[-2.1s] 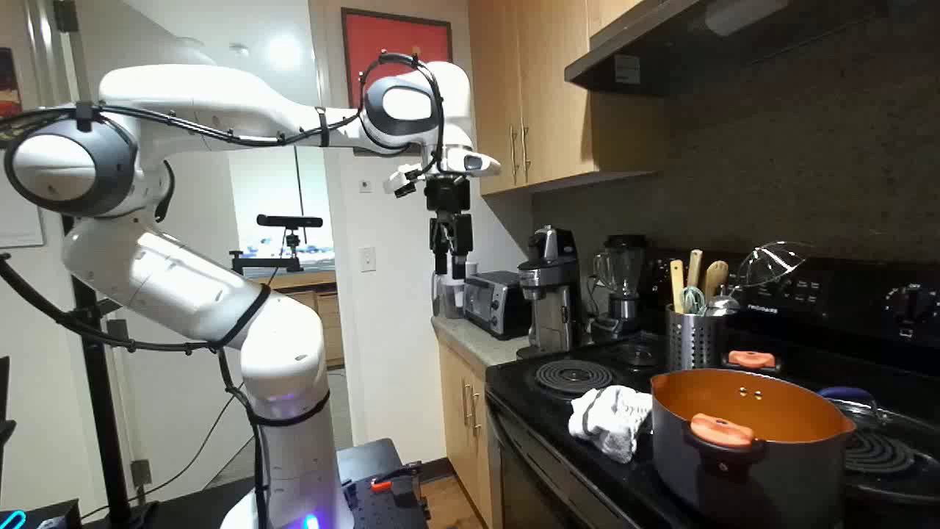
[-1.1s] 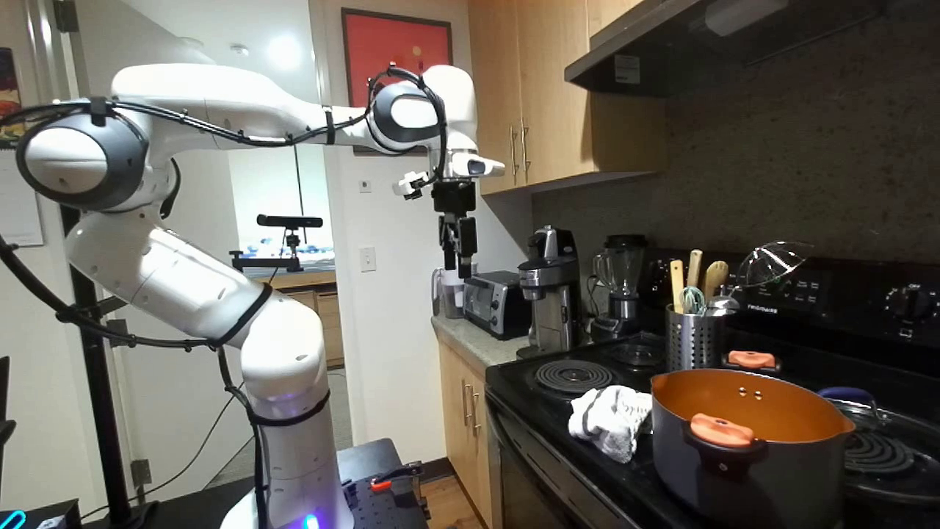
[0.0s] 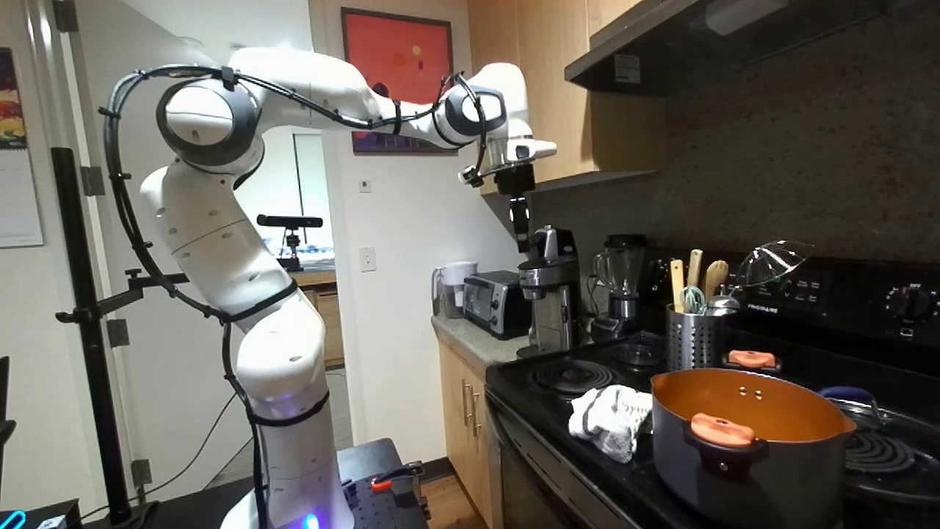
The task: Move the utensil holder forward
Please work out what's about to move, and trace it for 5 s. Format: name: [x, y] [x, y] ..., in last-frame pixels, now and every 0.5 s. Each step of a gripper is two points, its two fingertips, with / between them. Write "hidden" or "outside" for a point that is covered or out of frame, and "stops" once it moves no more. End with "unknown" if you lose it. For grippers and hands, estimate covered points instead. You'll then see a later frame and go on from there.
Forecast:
gripper: [526, 251]/[524, 245] [531, 251]/[534, 244] [558, 258]/[572, 251] [591, 266]/[610, 261] [591, 262]/[610, 258] [598, 267]/[623, 264] [600, 281]/[627, 282] [607, 280]/[634, 281] [612, 294]/[641, 294] [626, 307]/[655, 303] [639, 308]/[668, 302]

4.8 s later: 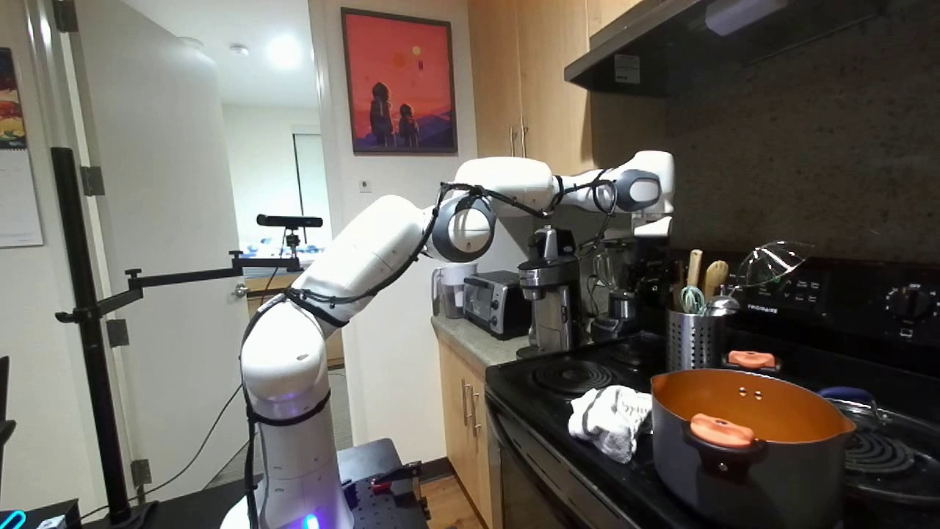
perforated metal utensil holder: [696, 342] [697, 343] [698, 344] [695, 344] [691, 344] [689, 344] [686, 344] [682, 345] [679, 338] [673, 326] [663, 316]
gripper: [635, 307]/[663, 301] [646, 312]/[675, 304] [653, 316]/[683, 308] [652, 323]/[678, 318] [660, 314]/[668, 312] [665, 314]/[667, 313] [665, 314]/[667, 314] [660, 312]/[662, 312] [657, 302]/[659, 302] [651, 292]/[653, 291] [642, 279]/[643, 278]

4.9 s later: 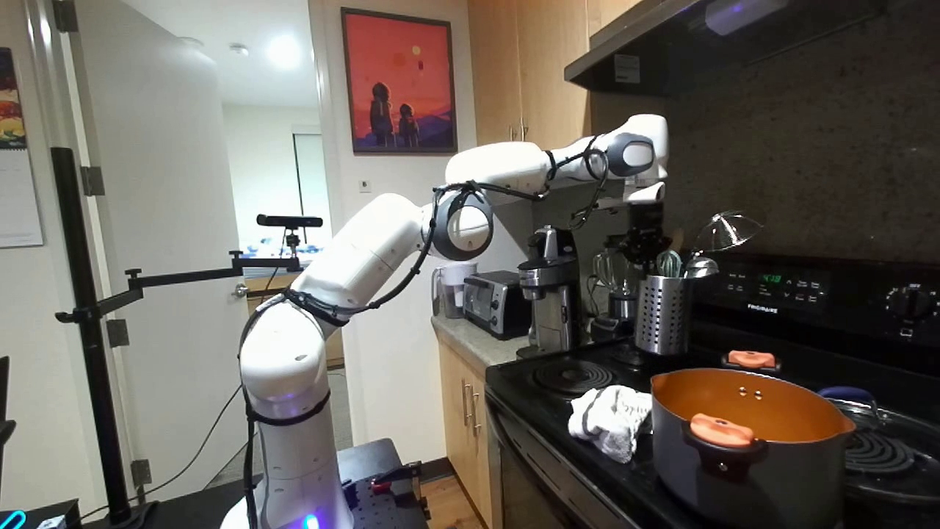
perforated metal utensil holder: [664, 314] [656, 325] [651, 334] [643, 343] [635, 353] [627, 362] [630, 364] stops
gripper: [643, 279]/[644, 278] [636, 288]/[638, 288] [632, 295]/[634, 295] [633, 302]/[635, 302] [614, 313]/[616, 313] [604, 319]/[606, 319] [602, 326]/[604, 325] [605, 328]/[607, 328] [606, 329]/[609, 329] [608, 329]/[611, 328] [602, 320]/[628, 311]

